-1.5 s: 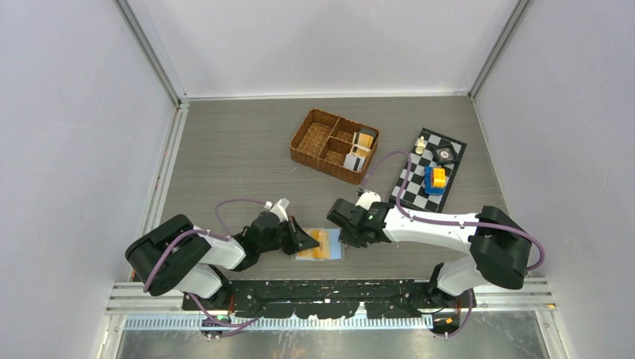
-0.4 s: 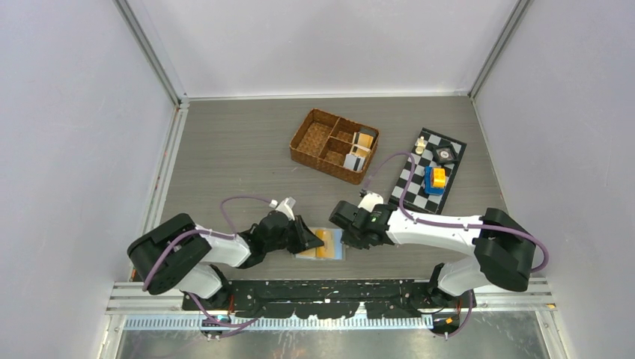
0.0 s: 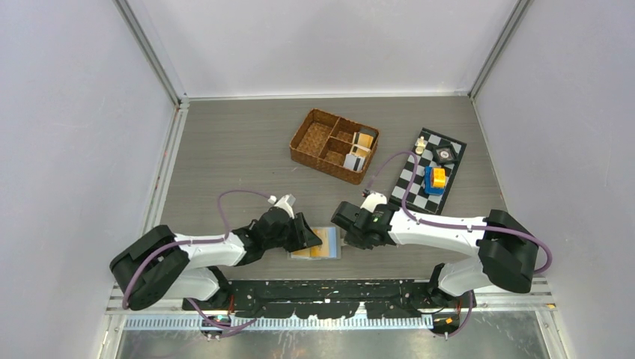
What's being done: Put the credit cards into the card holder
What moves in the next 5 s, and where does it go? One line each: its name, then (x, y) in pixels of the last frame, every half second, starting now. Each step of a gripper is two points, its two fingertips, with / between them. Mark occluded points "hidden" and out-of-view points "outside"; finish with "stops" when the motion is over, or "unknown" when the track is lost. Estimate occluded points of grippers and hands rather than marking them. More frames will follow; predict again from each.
grey card holder with clear sleeves: (316, 243) (316, 243) (316, 243) (316, 243) (318, 244) (321, 244) (323, 243) (348, 236) (356, 235) stops
orange credit card: (319, 243) (320, 243) (320, 243) (321, 243) (327, 244) (333, 244) (336, 243) (349, 237) hidden hidden hidden
robot's left gripper: (313, 242)/(321, 240) (308, 241)/(320, 239) (310, 242)/(323, 240) (314, 242)/(327, 240) (319, 241)/(331, 239) (324, 242)/(336, 241) (328, 242)/(339, 241) (315, 223)/(331, 222) (294, 221)/(311, 218) (294, 228)/(311, 224) (297, 223)/(314, 219)
robot's right gripper: (351, 241)/(351, 241) (352, 241)/(352, 241) (352, 241)/(352, 241) (351, 241)/(351, 241) (351, 241)/(351, 241) (351, 241)/(351, 241) (352, 241)/(352, 241) (381, 223)/(381, 223) (353, 223)/(353, 223) (317, 237)/(332, 236) (368, 189)/(392, 196)

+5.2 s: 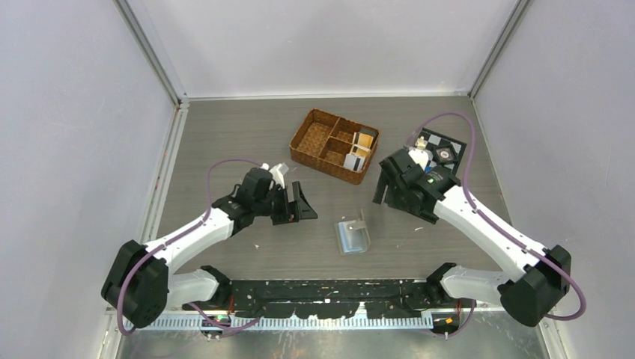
grey card holder with clear sleeves: (353, 236) (351, 237) (351, 240) (354, 242) (354, 240) (352, 236) (368, 216) (361, 225) (347, 232) stops
robot's left gripper: (299, 220)/(316, 215) (308, 218)/(326, 215) (330, 228)/(343, 227) (335, 236)/(342, 236) (338, 236)/(343, 236) (332, 230)/(343, 230) (288, 198)/(309, 197) (273, 210)/(295, 209) (276, 220)/(295, 217) (315, 236)/(331, 234) (331, 231)/(343, 230)
robot's right gripper: (378, 200)/(402, 206) (349, 226)/(371, 227) (345, 232)/(366, 234) (349, 233)/(369, 238) (352, 233)/(365, 240) (354, 231)/(355, 232) (376, 199)/(379, 199) (348, 223)/(362, 219) (342, 212)/(362, 211) (364, 226)/(376, 228) (367, 228)/(373, 229)

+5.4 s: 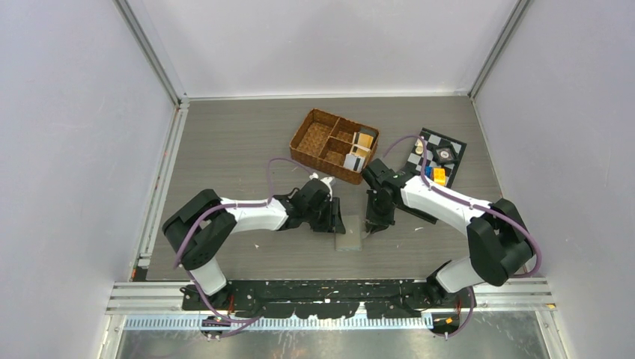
robot's right gripper: (368, 230)/(371, 231) (370, 232)/(374, 233) (371, 232)/(375, 233) (372, 232)/(373, 232) (372, 232)/(372, 232) (362, 233)/(362, 233) (356, 233)/(356, 233) (355, 232)/(355, 232) (355, 232)/(355, 232) stops

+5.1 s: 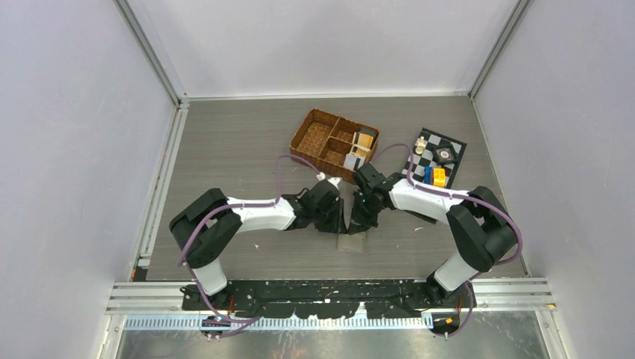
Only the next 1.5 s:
robot's left gripper: (340, 231)/(345, 231) (307, 213)/(329, 214) (226, 174)/(254, 167) (203, 186)/(235, 182)
robot's right gripper: (350, 232)/(350, 232) (357, 207)/(375, 212) (408, 179)/(427, 188) (431, 164)/(452, 173)

